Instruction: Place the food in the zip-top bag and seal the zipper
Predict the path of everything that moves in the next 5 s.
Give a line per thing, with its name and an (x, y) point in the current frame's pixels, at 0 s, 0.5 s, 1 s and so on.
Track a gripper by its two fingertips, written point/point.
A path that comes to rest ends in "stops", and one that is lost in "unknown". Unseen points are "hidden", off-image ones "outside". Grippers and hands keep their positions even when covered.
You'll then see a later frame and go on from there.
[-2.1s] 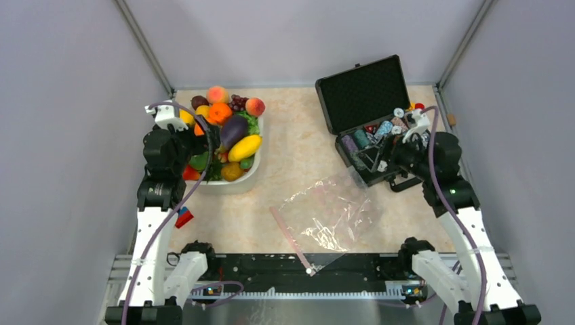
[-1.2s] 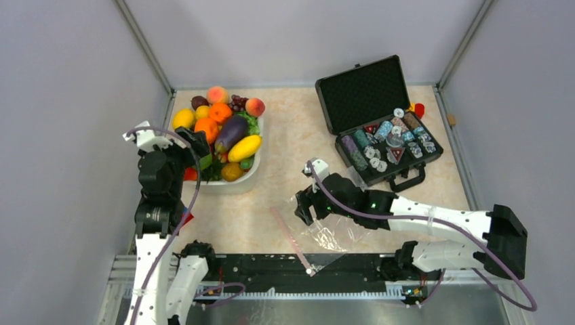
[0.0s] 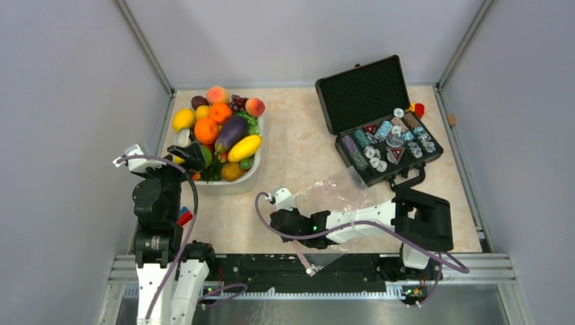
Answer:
clear zip-top bag: (327, 218) (331, 216) (331, 216) (331, 216) (332, 215) (336, 211) (339, 201) (340, 200) (338, 203) stops
robot's left gripper: (172, 152)/(196, 140) (173, 152)/(197, 139) (176, 151)/(200, 140) (185, 154)/(210, 145) (185, 153)/(210, 145) (186, 153)/(211, 146) (222, 151)/(243, 157) (269, 187)/(283, 201) (281, 208)/(300, 216) (281, 210)/(299, 214) (283, 216)/(299, 219)
robot's right gripper: (281, 228)/(287, 223) (285, 227)/(286, 226) (283, 224)/(283, 224) (279, 227)/(293, 217) (287, 224)/(292, 220) (292, 220)/(292, 220) (302, 194)/(302, 194) (309, 190)/(309, 190) (312, 197)/(312, 197) (303, 200)/(303, 200) (302, 204)/(302, 204)

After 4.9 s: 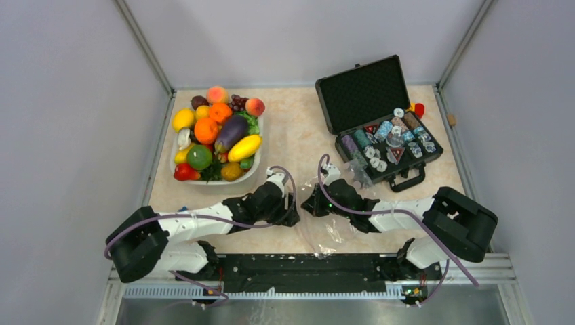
clear zip-top bag: (336, 205) (334, 206) (332, 206) (329, 206) (327, 200) (337, 188) (338, 184) (335, 180) (324, 175) (311, 172) (307, 168)
robot's left gripper: (283, 216)/(299, 219) (296, 216)/(298, 216) (298, 214)/(298, 214) (298, 208)/(298, 208) (283, 198)/(285, 198) (290, 190)/(306, 196) (291, 193)/(304, 198) (302, 196)/(306, 198) (292, 181)/(292, 181) (287, 166)/(287, 166) (285, 171)/(285, 171)
robot's right gripper: (302, 204)/(302, 204) (302, 205)/(302, 205) (302, 207)/(302, 207) (298, 211)/(300, 211) (304, 200)/(304, 200) (311, 193)/(311, 193) (311, 188)/(311, 188) (309, 183)/(309, 183) (319, 178)/(319, 178) (309, 181)/(309, 181) (311, 163)/(311, 163)

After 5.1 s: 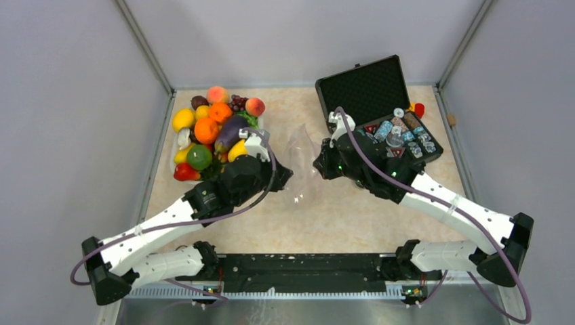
clear zip-top bag: (307, 167) (325, 169) (320, 170) (314, 168) (306, 166) (303, 166) (308, 167) (313, 169) stops
robot's left gripper: (292, 172)/(292, 172) (310, 169)/(310, 169) (305, 168)/(305, 168) (294, 168)/(294, 168) (287, 175)/(287, 175) (284, 172)/(294, 171) (275, 172)/(290, 173) (255, 158)/(276, 160) (228, 157)/(249, 157) (234, 159)/(254, 161) (210, 138)/(230, 137)
robot's right gripper: (315, 162)/(315, 162) (319, 162)/(323, 161) (311, 174)/(317, 174) (306, 172)/(306, 172) (317, 172)/(317, 172) (306, 175)/(306, 175) (303, 172)/(303, 172) (299, 171)/(299, 171) stops

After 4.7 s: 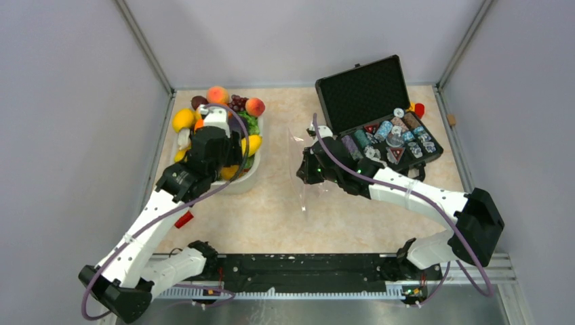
purple eggplant: (232, 133) (234, 133) (235, 132) (235, 131) (234, 129) (233, 124) (253, 133) (278, 166) (278, 172) (281, 166) (281, 167)
robot's left gripper: (219, 147)/(239, 147) (212, 134)/(230, 134) (216, 139)/(235, 139) (215, 140)/(234, 141) (220, 141)/(233, 142) (215, 134)/(228, 135) (238, 141)/(248, 144) (265, 176)/(272, 182) (262, 179)/(271, 184) (265, 176)/(275, 180) (269, 175)/(278, 179)

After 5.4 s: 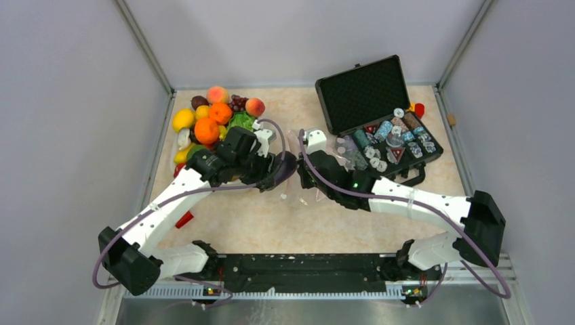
clear zip-top bag: (317, 169) (320, 169) (322, 171) (323, 175) (324, 178) (330, 175) stops
purple eggplant: (279, 171) (282, 169) (286, 172) (288, 178) (283, 178) (278, 174) (283, 165) (289, 156) (257, 141) (225, 126) (228, 132)
robot's left gripper: (264, 180)/(274, 184) (268, 176)/(277, 181) (271, 183)/(280, 188) (272, 191)/(281, 196) (269, 191)/(278, 196) (263, 187)/(273, 191) (276, 179)/(285, 183) (282, 171)/(290, 173) (265, 157)/(275, 159) (216, 147)/(228, 147) (216, 153)/(229, 153)
robot's right gripper: (298, 169)/(298, 169) (300, 169)/(300, 169) (300, 177)/(300, 177) (305, 181)/(305, 181) (301, 184)/(301, 184) (310, 181)/(310, 181) (314, 179)/(314, 179) (318, 178)/(318, 178) (331, 172)/(331, 172) (322, 178)/(322, 178) (318, 176)/(318, 176)

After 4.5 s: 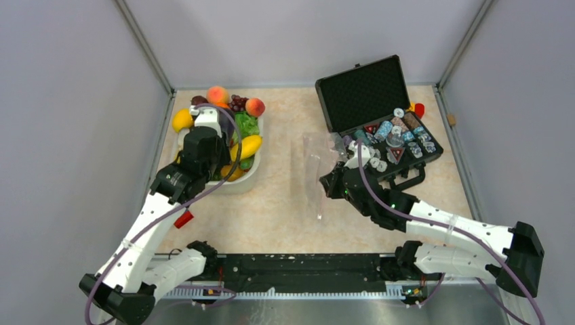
clear zip-top bag: (327, 172) (328, 171) (327, 171) (326, 169) (324, 168) (322, 168) (311, 161) (302, 160) (309, 161) (312, 165) (314, 168)
robot's left gripper: (215, 148)/(227, 148) (215, 153)/(229, 153) (213, 152)/(235, 153) (277, 162)/(292, 170) (294, 172)/(305, 178) (298, 171)/(301, 172) (285, 161)/(285, 161) (272, 156)/(272, 156) (279, 165)/(279, 165) (289, 176)/(289, 176) (289, 175)/(294, 177)
robot's right gripper: (322, 177)/(322, 177) (317, 176)/(317, 176) (315, 177)/(315, 177) (309, 172)/(309, 172) (307, 170)/(307, 170) (305, 171)/(305, 171) (315, 165)/(315, 165) (327, 174)/(327, 174) (334, 165)/(334, 165) (328, 173)/(328, 173) (329, 172)/(329, 172)

